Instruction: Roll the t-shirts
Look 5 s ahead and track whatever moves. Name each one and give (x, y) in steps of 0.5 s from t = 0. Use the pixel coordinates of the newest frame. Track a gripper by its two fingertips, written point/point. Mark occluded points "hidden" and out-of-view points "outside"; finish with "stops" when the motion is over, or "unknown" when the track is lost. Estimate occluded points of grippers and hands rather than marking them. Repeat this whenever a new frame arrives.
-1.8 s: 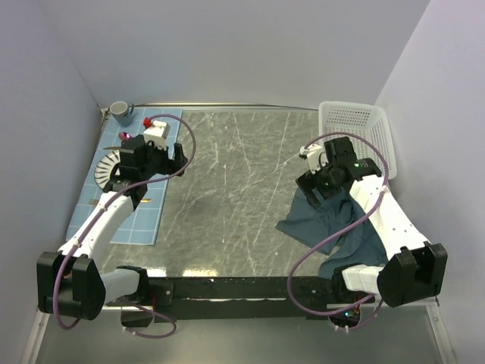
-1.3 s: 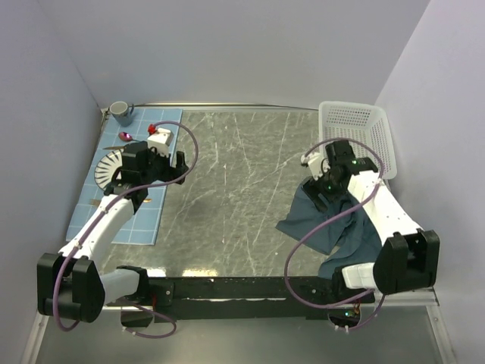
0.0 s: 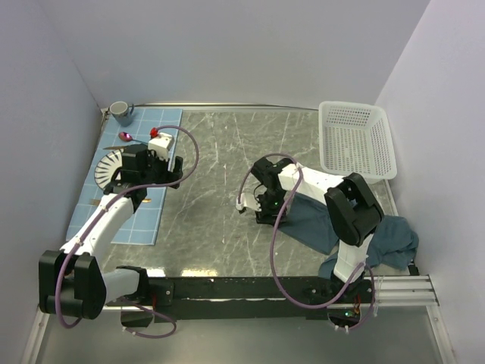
dark teal t-shirt: (350, 226) (350, 226) (343, 223) (309, 201) (271, 124) (258, 126) (261, 188) (262, 195) stops
robot's left gripper: (158, 165)/(182, 173) (157, 165)/(181, 174) (157, 165)/(180, 173) (150, 155)/(175, 162) (151, 150)/(176, 157) (153, 145)/(178, 152) (171, 153)/(191, 167) (195, 178)/(201, 188) (206, 184)/(211, 195) (208, 185)/(213, 195) (210, 190)/(213, 198)
robot's right gripper: (277, 228)/(273, 215) (280, 228)/(278, 223) (252, 192)/(252, 192) (229, 101)/(229, 101) outside outside (312, 153)/(312, 153) (318, 153)/(318, 153) stops

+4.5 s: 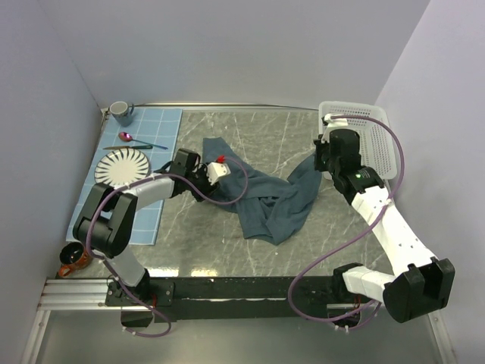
dark teal t-shirt: (263, 194) (263, 194) (263, 194) (263, 194) (262, 185) (254, 143) (245, 98) (252, 97) (254, 116) (253, 171) (231, 222)
robot's left gripper: (209, 185)/(213, 195) (210, 189)/(213, 197) (212, 188)/(214, 194) (209, 189)/(210, 191) (208, 165)/(208, 165) (155, 79)/(155, 79) (129, 38)/(129, 38) (98, 17)/(98, 17) outside (121, 42)/(121, 42) (185, 144)/(185, 144)
robot's right gripper: (318, 155)/(318, 155) (319, 154)/(319, 154) (318, 154)/(318, 154) (319, 154)/(319, 154) (321, 145)/(321, 145) (343, 66)/(343, 66) (368, 8)/(368, 8) (403, 1)/(403, 1) outside (398, 28)/(398, 28) (299, 112)/(299, 112)

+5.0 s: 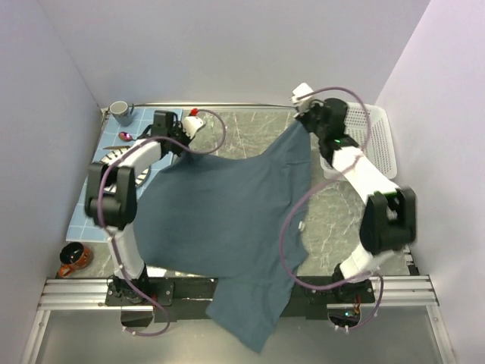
dark teal t-shirt: (231, 223) (229, 195) (230, 185) (229, 186) (228, 186) (228, 188) (226, 191) (224, 194) (223, 195) stops
robot's left gripper: (185, 145)/(185, 145) (174, 111)/(174, 111) (168, 104)/(168, 104) (175, 106)/(175, 106) (170, 104)/(170, 104) (173, 108)/(173, 108) (162, 121)/(162, 121) (158, 113)/(158, 113) (156, 119)/(156, 119) (156, 129)/(156, 129) (152, 136)/(152, 136)
robot's right gripper: (302, 111)/(302, 111) (297, 102)/(297, 102) (299, 91)/(299, 91) (289, 110)/(289, 110) (296, 114)/(296, 114) (303, 122)/(303, 122) (303, 134)/(303, 134) (297, 141)/(297, 141) (299, 152)/(299, 152) (292, 163)/(292, 163) (296, 171)/(296, 171)

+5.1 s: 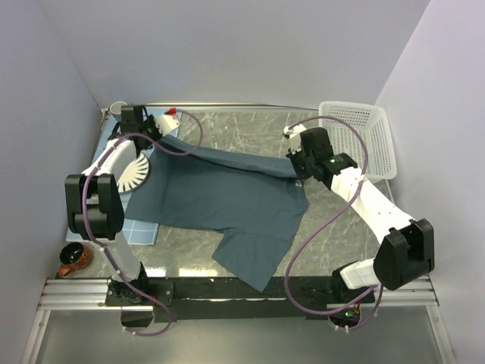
dark teal t-shirt: (222, 198) (231, 175) (235, 154) (249, 119) (254, 122) (247, 154) (233, 212) (228, 227) (226, 212) (224, 209) (222, 214)
robot's left gripper: (151, 133)/(151, 133) (156, 85)/(156, 85) (140, 62)/(140, 62) (94, 47)/(94, 47) (58, 57)/(58, 57) (50, 28)/(50, 28) (163, 138)/(163, 138) (173, 135)/(173, 135) (170, 124)/(170, 124) (165, 125)/(165, 125) (163, 133)/(163, 133)
robot's right gripper: (299, 169)/(299, 169) (330, 102)/(330, 102) (353, 69)/(353, 69) (414, 27)/(414, 27) outside outside (319, 120)/(319, 120) (303, 122)/(303, 122) (303, 114)/(303, 114) (312, 118)/(312, 118) (308, 152)/(308, 152)

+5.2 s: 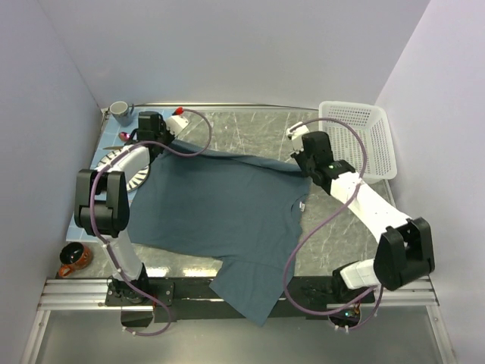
robot's left gripper: (162, 138)/(162, 138) (156, 138)/(156, 138) (154, 157)/(154, 157) (152, 168)/(152, 168) (150, 178)/(150, 178) (145, 184)/(145, 184) (146, 185)/(146, 185) (143, 138)/(150, 143) (153, 147)/(162, 150) (153, 153)/(161, 158) (148, 154)/(156, 159)
robot's right gripper: (309, 163)/(309, 163) (307, 182)/(307, 182) (307, 190)/(307, 190) (304, 201)/(304, 201) (301, 205)/(301, 205) (295, 213)/(295, 213) (290, 220)/(296, 214) (290, 173)/(302, 168) (298, 175)/(310, 171) (298, 180)/(311, 177) (298, 180)/(311, 177)

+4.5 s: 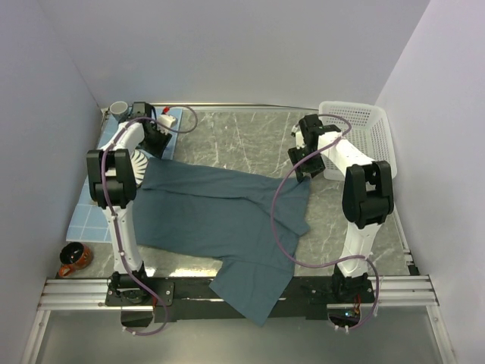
dark teal t-shirt: (221, 225) (221, 225) (221, 225) (221, 225) (221, 224) (220, 219) (219, 217) (218, 216) (216, 213) stops
robot's left gripper: (153, 152)/(161, 157) (149, 153)/(156, 159) (151, 156)/(157, 160) (153, 161)/(156, 163) (155, 158)/(155, 158) (149, 139)/(149, 139) (152, 143)/(152, 143) (149, 151)/(149, 151) (135, 145)/(135, 145) stops
robot's right gripper: (298, 180)/(311, 177) (298, 180)/(311, 177) (298, 182)/(311, 178) (298, 182)/(311, 179) (306, 181)/(319, 178) (305, 174)/(318, 172) (299, 176)/(308, 176) (303, 176)/(303, 176) (296, 167)/(303, 170) (289, 164)/(299, 168) (285, 164)/(295, 169)

